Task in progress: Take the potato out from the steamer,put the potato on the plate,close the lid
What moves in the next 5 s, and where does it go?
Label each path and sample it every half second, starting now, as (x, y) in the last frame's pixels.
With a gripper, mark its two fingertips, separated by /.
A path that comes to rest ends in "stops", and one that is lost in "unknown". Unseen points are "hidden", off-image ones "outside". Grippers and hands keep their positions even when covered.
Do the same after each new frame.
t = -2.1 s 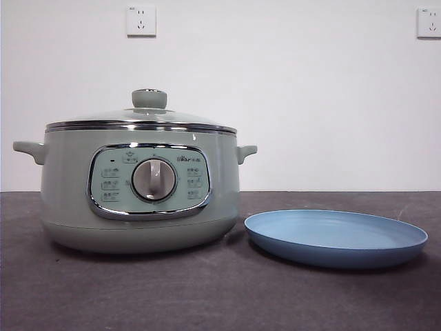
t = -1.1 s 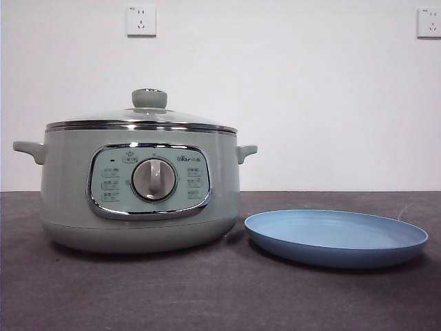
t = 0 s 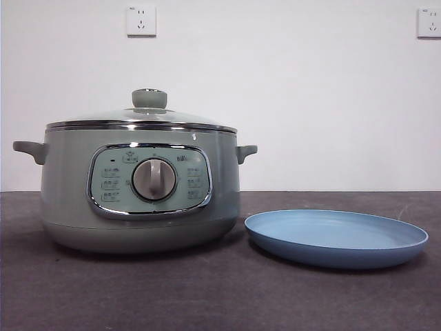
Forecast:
glass steamer lid: (141, 117) (141, 117) (141, 117) (141, 117) (141, 117) (140, 114) (121, 56) hidden hidden hidden hidden
left gripper: outside outside outside (126, 66)/(174, 45) (136, 105)/(176, 99) (137, 103)/(167, 104) outside outside outside outside outside
right gripper: outside outside outside outside outside outside outside outside outside (111, 136)/(157, 138) (124, 176)/(158, 177)

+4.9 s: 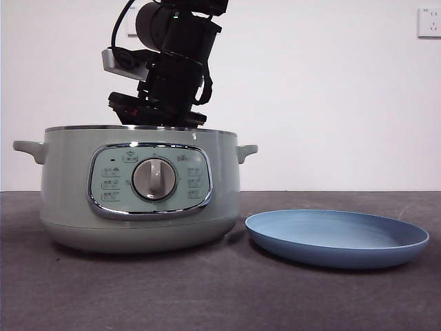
glass steamer lid: hidden hidden (86, 1) (86, 1) (86, 1) (91, 1) (113, 8) (135, 54) (138, 108) (141, 117) (141, 117)
orange-brown potato: hidden hidden (356, 92) (346, 180) (350, 222) stops
left gripper: outside outside outside outside outside outside outside outside (135, 96)/(165, 95) (139, 107)/(168, 106) (137, 73)/(169, 66)
right gripper: (124, 176)/(158, 177) outside (333, 90)/(371, 79) (321, 176)/(360, 168) (322, 216)/(369, 213) (312, 164)/(369, 171) (315, 54)/(369, 64) (324, 0)/(377, 6) outside outside outside

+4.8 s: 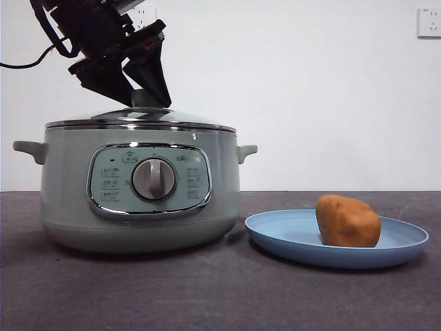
left gripper: (139, 108)/(169, 106) (136, 32)/(169, 19) outside outside outside outside outside outside outside outside outside

